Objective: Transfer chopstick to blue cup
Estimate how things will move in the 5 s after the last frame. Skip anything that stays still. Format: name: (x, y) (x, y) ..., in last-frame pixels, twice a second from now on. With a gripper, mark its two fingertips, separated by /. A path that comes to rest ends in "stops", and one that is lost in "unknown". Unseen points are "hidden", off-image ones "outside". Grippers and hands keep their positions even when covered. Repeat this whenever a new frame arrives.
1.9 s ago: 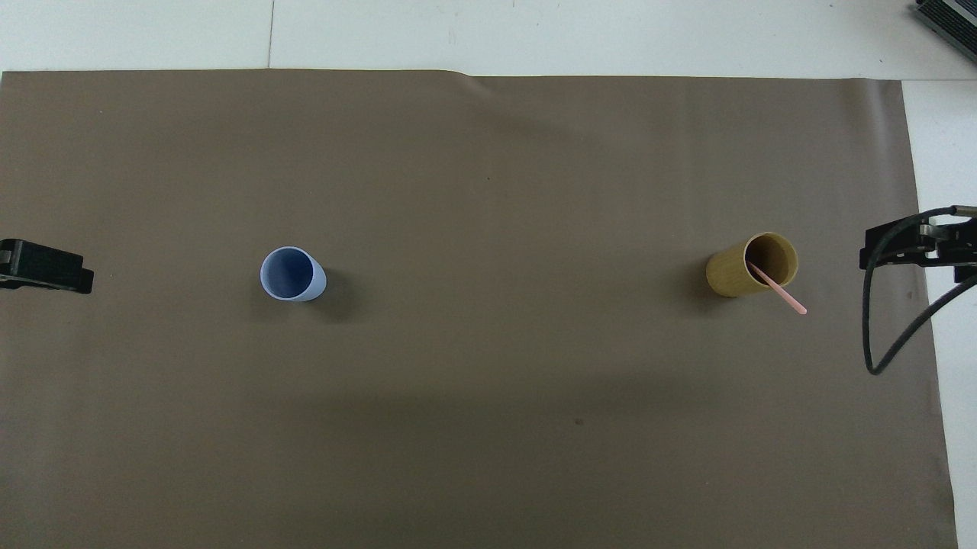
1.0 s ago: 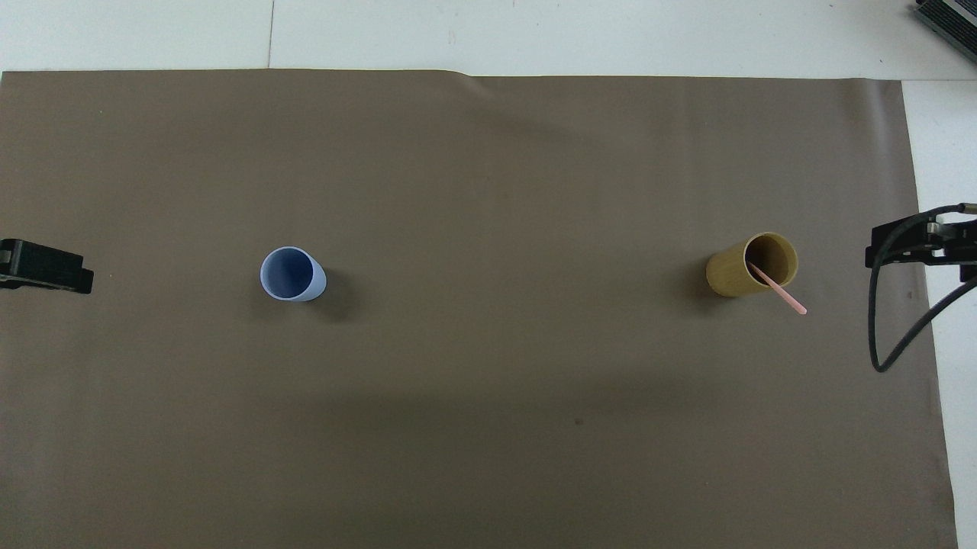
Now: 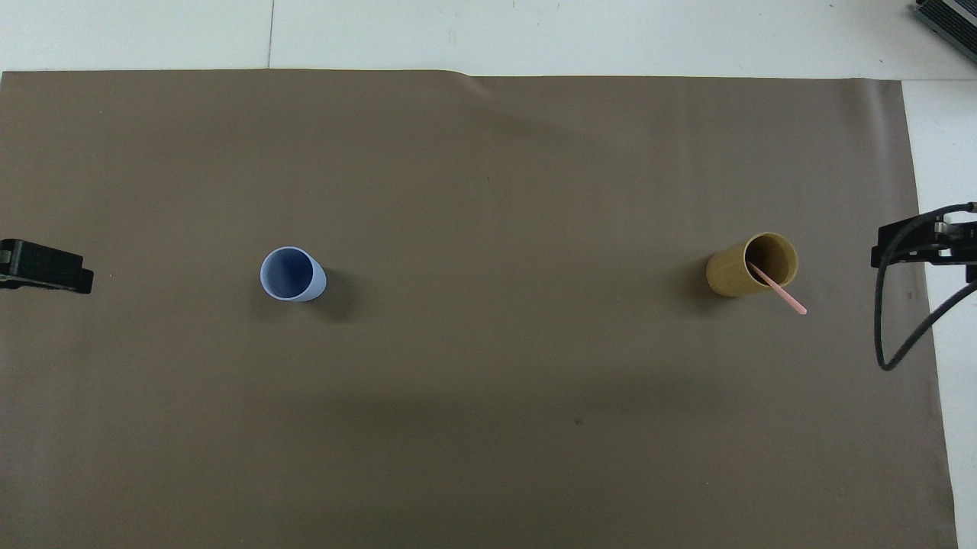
blue cup: (293, 274) (293, 274) (293, 274) (293, 274) (293, 274) (293, 274) (293, 274) (293, 275) (294, 276) (313, 253) (416, 252)
robot's left gripper: (79, 280)/outside (79, 280)/outside (88, 281)/outside (134, 272)/(43, 263) (222, 256)/(153, 252) (271, 243)/(212, 248) (291, 266)/(234, 269) (286, 276)/(237, 279) (268, 279)/(265, 279) (276, 250)/(273, 250) (397, 254)/(394, 255)

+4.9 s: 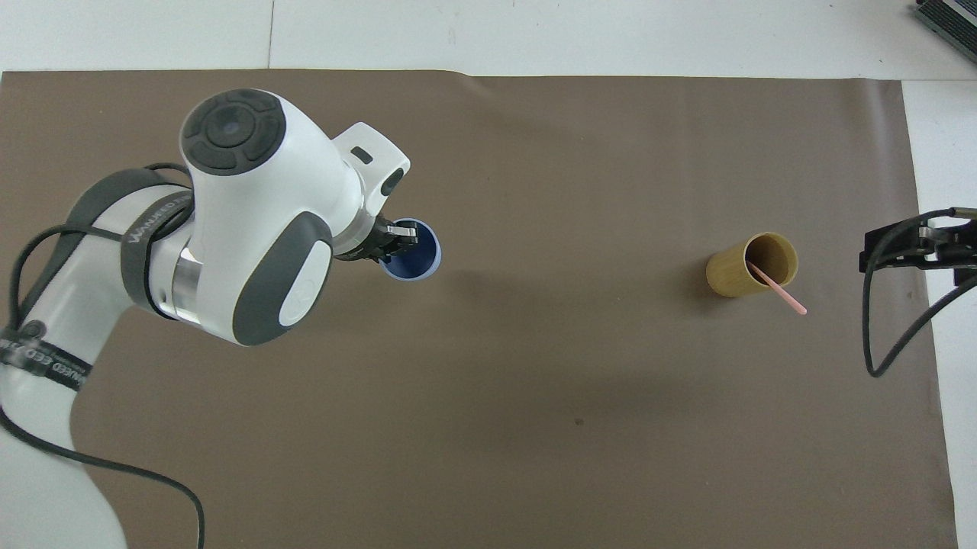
blue cup: (409, 250) (453, 264) (489, 276) stops
pink chopstick: (772, 284) (772, 284) (772, 284) (772, 284) (772, 284) (772, 284) (772, 284) (772, 284) (774, 276) (791, 254) (816, 263)
tan cylindrical holder: (751, 265) (751, 265) (751, 265) (751, 265) (751, 265) (751, 265) (751, 265) (751, 265) (750, 262) (745, 249) (743, 244)
robot's left gripper: (382, 252)/(378, 252) (454, 262)/(450, 262) (465, 277)/(462, 277) (470, 275)/(462, 275) (454, 226)/(397, 226) (317, 193)/(248, 187) (220, 220)/(142, 206) (136, 259)/(42, 243) (108, 284)/(15, 272) stops
robot's right gripper: (957, 274)/(867, 262) (955, 277)/(866, 265) (957, 278)/(867, 265) (957, 278)/(868, 265) (929, 252)/(846, 241) (881, 258)/(807, 257) (849, 289)/(788, 292) (821, 303)/(790, 305) (800, 302)/(794, 302) (831, 273)/(824, 274) (868, 290)/(860, 290)

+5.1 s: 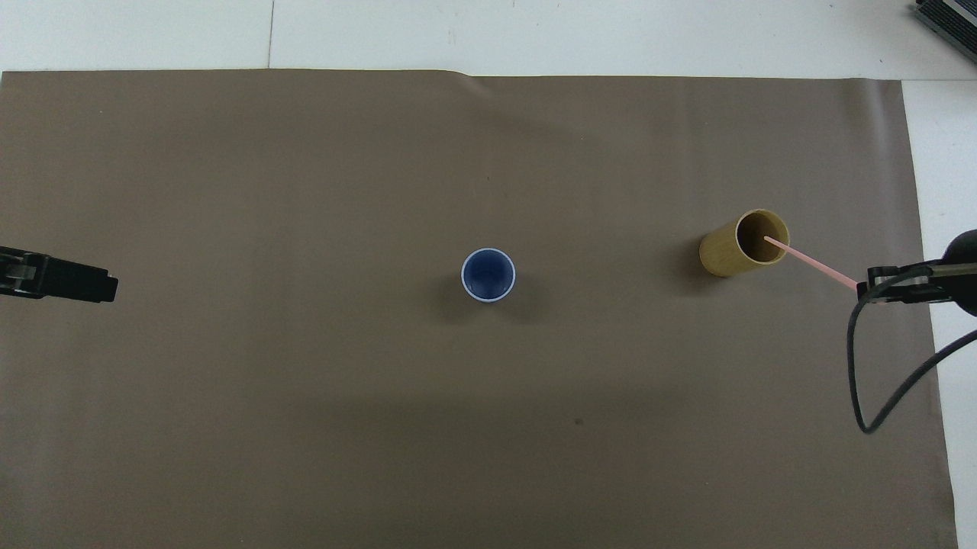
pink chopstick: (820, 267) (717, 279) (618, 285) (509, 273) (505, 279) (502, 287) (500, 303) stops
robot's right gripper: (872, 292)/(864, 292) (753, 304)/(746, 301) (594, 292)/(589, 286) (525, 283)/(521, 276) (516, 292)/(512, 286) (518, 297)/(514, 291) (515, 301)/(503, 284) (579, 312)/(545, 283) (727, 284)/(653, 258) (796, 262)/(717, 253) (807, 261)/(727, 250)

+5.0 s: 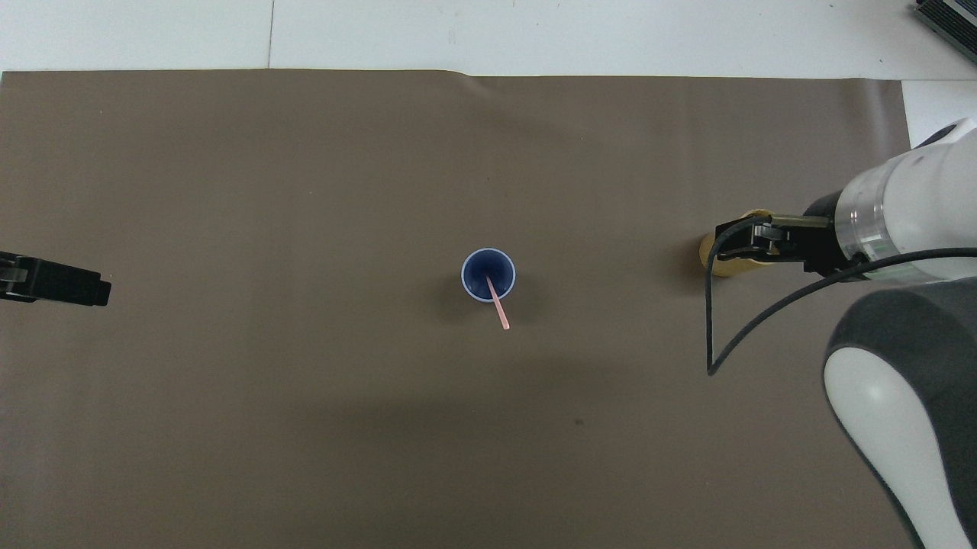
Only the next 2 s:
robot's right gripper: (807, 261)/(727, 250) (815, 260)/(735, 248) (894, 250)/(814, 241) (895, 248)/(815, 242) (909, 248)/(827, 241)

